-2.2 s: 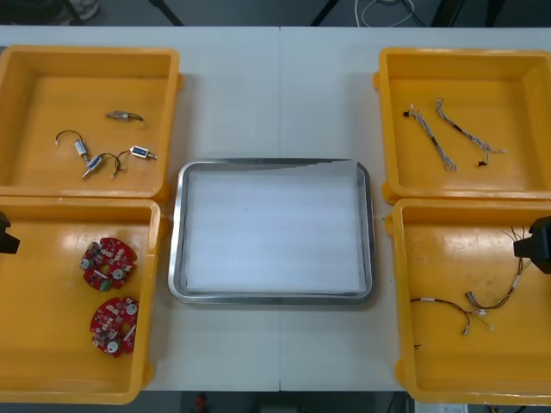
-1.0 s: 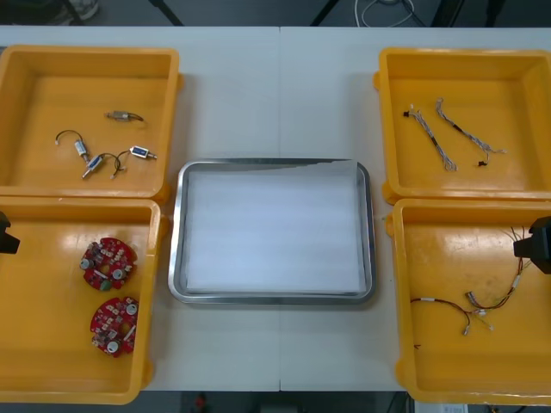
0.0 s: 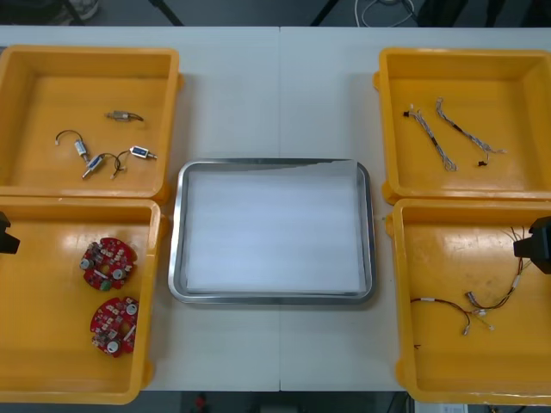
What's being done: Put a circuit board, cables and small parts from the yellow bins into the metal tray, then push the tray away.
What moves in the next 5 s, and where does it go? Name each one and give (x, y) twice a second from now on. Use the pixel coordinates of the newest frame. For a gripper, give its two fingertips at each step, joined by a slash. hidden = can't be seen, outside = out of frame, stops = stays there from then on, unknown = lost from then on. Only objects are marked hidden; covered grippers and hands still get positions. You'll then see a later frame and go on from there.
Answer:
round red circuit board: (108, 263) (108, 263) (108, 263) (108, 263) (108, 263) (108, 263) (108, 263) (108, 263) (108, 264) (104, 263) (92, 261)
robot's left gripper: (16, 247)/outside (16, 247)/outside (16, 247)/outside (16, 247)/outside (28, 251)/outside (51, 240)/(20, 240) (78, 247)/(51, 247) (94, 256)/(68, 256) (99, 261)/(73, 261) (89, 260)/(81, 260) (80, 264)/(72, 263)
robot's right gripper: (515, 251)/(549, 252) (515, 251)/(549, 252) (515, 251)/(549, 252) (515, 251)/(549, 252) (515, 245)/(549, 246) (530, 265)/outside (528, 283)/outside (523, 266)/outside (514, 273)/(541, 290) (498, 285)/(524, 302) (497, 287)/(522, 303)

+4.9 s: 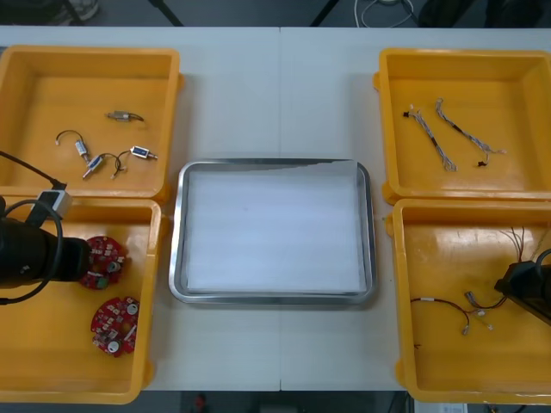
round red circuit board: (100, 262) (59, 256) (96, 216) (184, 236) (219, 252) (221, 257) stops
multicoloured wire cable: (511, 277) (514, 279) (536, 284) (547, 272) (541, 256) (534, 243) (529, 243) (525, 240) (480, 236) (413, 232) (353, 226)
robot's left gripper: (87, 261)/(80, 261) (44, 254)/(35, 254) (77, 216)/(68, 215) (169, 234)/(160, 232) (206, 250)/(198, 248) (208, 254)/(201, 252) (211, 254)/(197, 251) (218, 255)/(191, 250) (187, 219)/(156, 215) (135, 147)/(103, 153) (81, 126)/(48, 130)
robot's right gripper: (497, 287)/(522, 304) (509, 292)/(509, 292) (540, 295)/(540, 295) outside outside (549, 254)/(549, 254) (546, 253)/(546, 253) (547, 251)/(547, 250) (508, 247)/(508, 247) (437, 233)/(437, 232) (368, 219)/(368, 219)

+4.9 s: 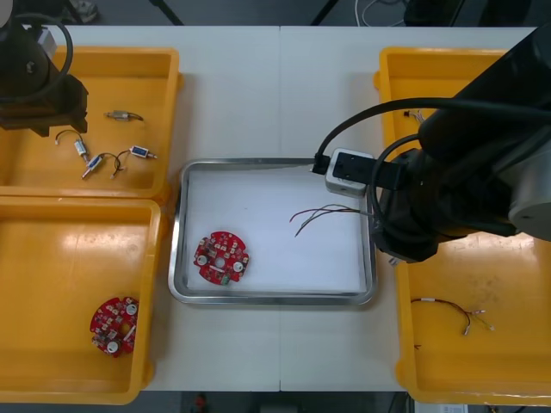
multicoloured wire cable: (362, 224) (320, 235) (307, 250) stops
small solenoid with wire: (77, 146) (77, 146) (77, 146) (78, 146) (79, 146) (79, 146) (79, 140) (80, 124) (129, 145) (179, 167) (207, 190)
robot's left gripper: (85, 131)/(52, 134) (73, 119)/(45, 127) (77, 131)/(52, 142) (94, 138)/(70, 148) (97, 144)/(73, 153) (89, 147)/(82, 150) (88, 138)/(81, 141) (81, 119)/(72, 120) (131, 120)/(122, 120) (192, 166)/(184, 166) (216, 188)/(208, 188)
robot's right gripper: (381, 222)/(381, 222) (335, 227)/(335, 227) (323, 247)/(323, 246) (314, 245)/(314, 244) (313, 254)/(312, 226) (325, 236)/(327, 206) (373, 219)/(381, 187) (430, 154)/(451, 124) (475, 142)/(504, 117) (499, 128)/(525, 108) (503, 109)/(527, 91)

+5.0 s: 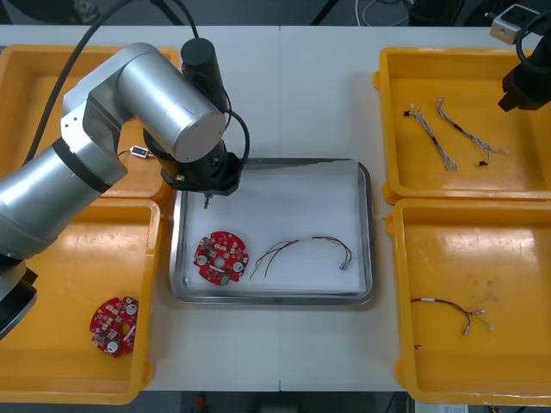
grey twisted cable: (467, 134) (467, 134) (467, 134) (467, 134) (467, 134) (472, 126) (485, 107) (471, 92) (402, 114) (325, 155) (317, 180)
robot's left gripper: (216, 188)/(208, 188) (216, 196)/(209, 195) (225, 195)/(199, 192) (224, 190)/(195, 185) (195, 148)/(165, 142) (141, 144)/(114, 133) (119, 142)/(97, 127) (106, 151)/(87, 138) (96, 166)/(76, 155) stops
robot's right gripper: (503, 109)/(527, 91) (494, 98)/(518, 82) (467, 122)/(488, 112) (460, 136)/(481, 127) (456, 138)/(476, 128) (466, 133)/(467, 133) (479, 116)/(479, 116) (485, 94)/(486, 93) (410, 110)/(410, 110) (327, 155)/(327, 155) (303, 192)/(303, 191)

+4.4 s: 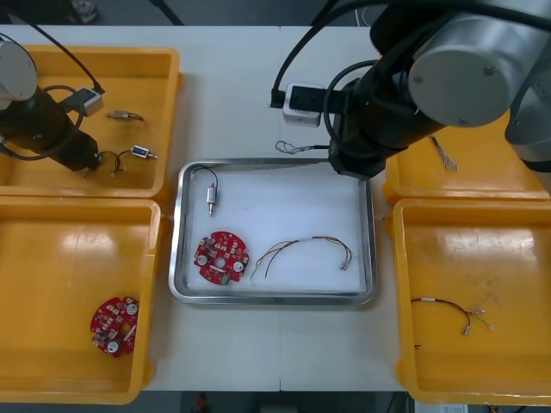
small solenoid with wire: (97, 162) (98, 162) (99, 162) (100, 162) (100, 162) (100, 162) (98, 166) (97, 155) (137, 157) (213, 175) (235, 191)
grey twisted cable: (327, 150) (319, 175) (310, 199) (305, 214) stops
robot's left gripper: (97, 166)/(77, 155) (99, 167)/(79, 156) (90, 155)/(71, 144) (95, 159)/(76, 147) (103, 166)/(84, 153) (106, 175)/(87, 163) (100, 170)/(94, 167) (89, 163)/(83, 159) (133, 163)/(124, 161) (216, 184)/(207, 181) (237, 202)/(228, 200)
robot's right gripper: (337, 150)/(337, 149) (305, 187)/(305, 186) (308, 205)/(308, 202) (310, 213)/(311, 186) (343, 198)/(350, 170) (380, 173)/(395, 148) (411, 153)/(436, 135) (452, 167)/(483, 158) (495, 208)/(529, 207) (513, 239)/(548, 240) (520, 247)/outside

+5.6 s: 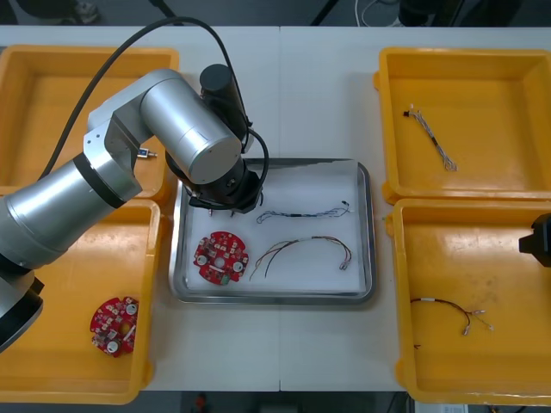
round red circuit board: (221, 258) (221, 258) (221, 258) (221, 258) (221, 258) (221, 258) (221, 258) (223, 252) (221, 235) (220, 213) (234, 186)
multicoloured wire cable: (303, 250) (303, 250) (303, 250) (303, 250) hidden hidden hidden hidden hidden (300, 205) (313, 182)
small solenoid with wire: (209, 193) (209, 193) (209, 193) (209, 193) (209, 193) (209, 193) (209, 193) (219, 186) (218, 171) (209, 153) (225, 129)
small solenoid with wire: (241, 198) (241, 198) (241, 198) (241, 198) (241, 198) (241, 198) (242, 199) (250, 194) (248, 180) (240, 158) (255, 135)
grey twisted cable: (305, 214) (305, 214) (305, 214) (305, 214) hidden hidden (305, 215) (310, 217) (308, 201) (301, 172) (314, 149)
metal tray with white liner: (272, 231) (272, 231) (272, 231) (272, 231) (272, 231) (272, 231) (272, 231) (276, 230) (273, 215) (269, 187) (284, 162)
robot's left gripper: (243, 205)/(226, 200) (238, 204)/(212, 196) (209, 157)/(178, 154) (92, 172)/(62, 164) (24, 215)/outside (18, 249)/outside stops
robot's right gripper: (521, 247)/outside (512, 253)/(546, 253) (455, 242)/(483, 230) (375, 268)/(394, 242) (300, 286)/(311, 256) (266, 316)/(272, 285) (271, 321)/(275, 292) (270, 305)/(272, 294) (268, 286)/(269, 277) (271, 252)/(271, 244) (286, 224)/(286, 217)

